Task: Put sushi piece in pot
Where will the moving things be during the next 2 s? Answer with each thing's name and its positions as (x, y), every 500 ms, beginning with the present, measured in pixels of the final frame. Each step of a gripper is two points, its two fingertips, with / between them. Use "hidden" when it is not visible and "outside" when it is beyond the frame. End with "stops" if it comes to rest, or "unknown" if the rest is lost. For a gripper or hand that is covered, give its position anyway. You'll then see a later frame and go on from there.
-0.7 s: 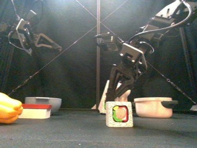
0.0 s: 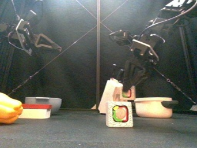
square sushi piece: (128, 93) (141, 86) (150, 84) (151, 87) hidden
right gripper: (124, 91)/(127, 91) (138, 85)/(141, 85) (147, 81)/(151, 82) (148, 84)/(154, 85) (149, 87)/(157, 88)

